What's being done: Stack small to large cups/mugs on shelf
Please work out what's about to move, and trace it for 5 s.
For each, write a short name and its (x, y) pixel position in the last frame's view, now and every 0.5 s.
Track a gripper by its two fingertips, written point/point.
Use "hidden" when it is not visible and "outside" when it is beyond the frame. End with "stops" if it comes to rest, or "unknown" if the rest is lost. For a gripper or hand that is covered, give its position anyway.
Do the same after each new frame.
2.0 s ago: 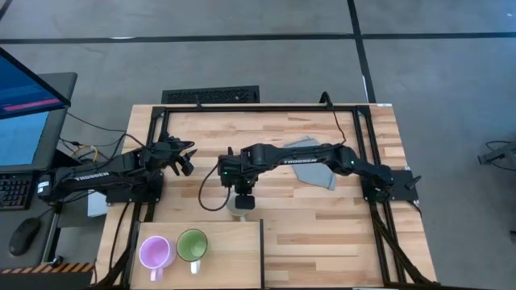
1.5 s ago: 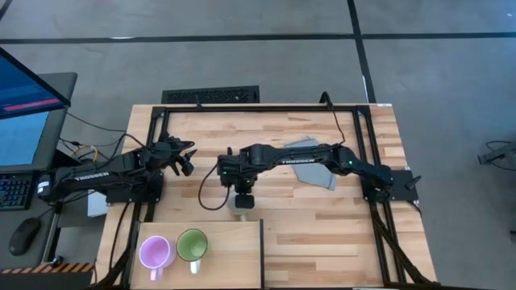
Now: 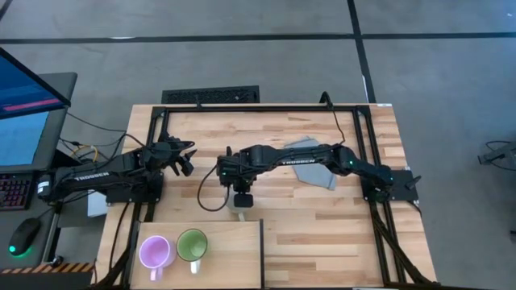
robot's right gripper: (237, 189)/(237, 187) (237, 189)/(237, 187) (235, 188)/(235, 186) (235, 189)/(235, 186) (235, 188)/(236, 186) (236, 192)/(236, 190) (236, 193)/(236, 188) (235, 195)/(235, 186) (236, 194)/(236, 182) (232, 181)/(232, 167) (242, 163)/(243, 147)

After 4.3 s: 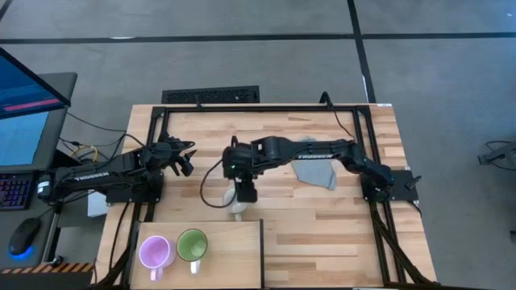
robot's right gripper: (237, 187)/(237, 174) (235, 172)/(235, 156) (257, 152)/(260, 136) (308, 130)/(319, 117) (344, 117)/(357, 110) (359, 111)/(372, 108) (360, 105)/(374, 106) (381, 97)/(394, 102) (390, 91)/(400, 99) (359, 80)/(372, 83) (341, 87)/(353, 87)

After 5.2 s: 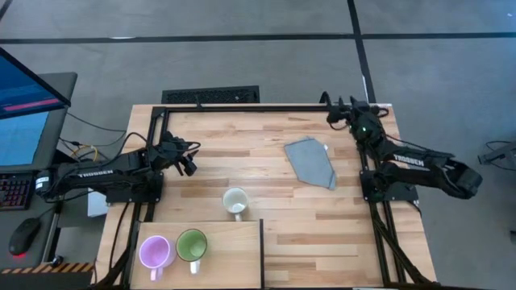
robot's left gripper: (193, 144)/(198, 150) (193, 143)/(198, 150) (193, 143)/(198, 150) (194, 143)/(199, 149) (194, 143)/(199, 149) (204, 145)/(207, 153) (202, 143)/(206, 150) (203, 139)/(207, 147) (207, 140)/(211, 148) (216, 143)/(218, 151) (219, 153)/(221, 161)
robot's right gripper: (340, 97)/(351, 96) (333, 114)/(342, 110) (332, 117)/(341, 113) (331, 119)/(341, 115) stops

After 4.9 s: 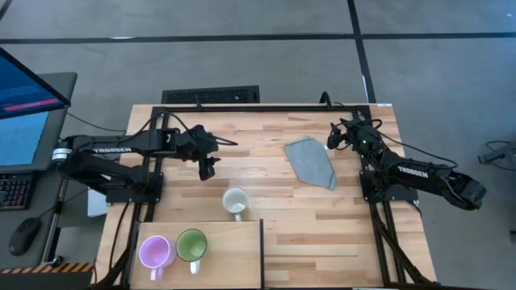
robot's left gripper: (218, 150)/(220, 158) (220, 160)/(222, 168) (219, 165)/(221, 173) (226, 172)/(228, 180) (234, 176)/(235, 184) (235, 182)/(235, 191) (235, 183)/(235, 192) stops

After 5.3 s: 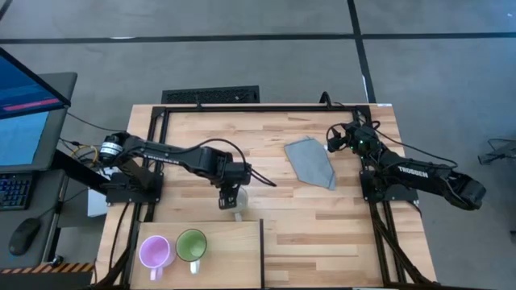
robot's left gripper: (233, 182)/(234, 191) (233, 183)/(234, 191) (235, 184)/(237, 192) (236, 184)/(237, 191) (236, 185)/(237, 191) (237, 187)/(238, 193) (237, 187)/(238, 193) (238, 190)/(238, 192) (239, 191)/(239, 192) (240, 191)/(240, 191) (235, 179)/(235, 179)

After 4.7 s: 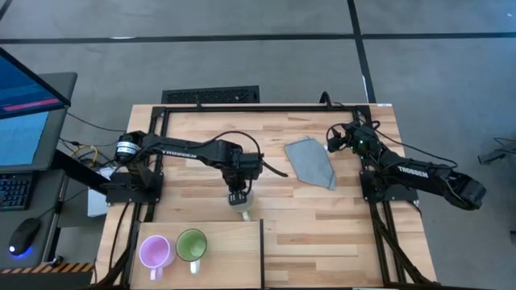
white mug: (241, 201) (231, 191) (235, 192) (229, 217) (229, 228) (231, 234) (230, 241) (230, 244) stops
robot's left gripper: (242, 188)/(242, 189) (230, 176)/(230, 176) (232, 175)/(232, 176) (228, 198)/(228, 199) (229, 206)/(229, 206) (234, 215)/(234, 216) (235, 222)/(235, 222) (233, 224)/(233, 225) (236, 227)/(236, 229) stops

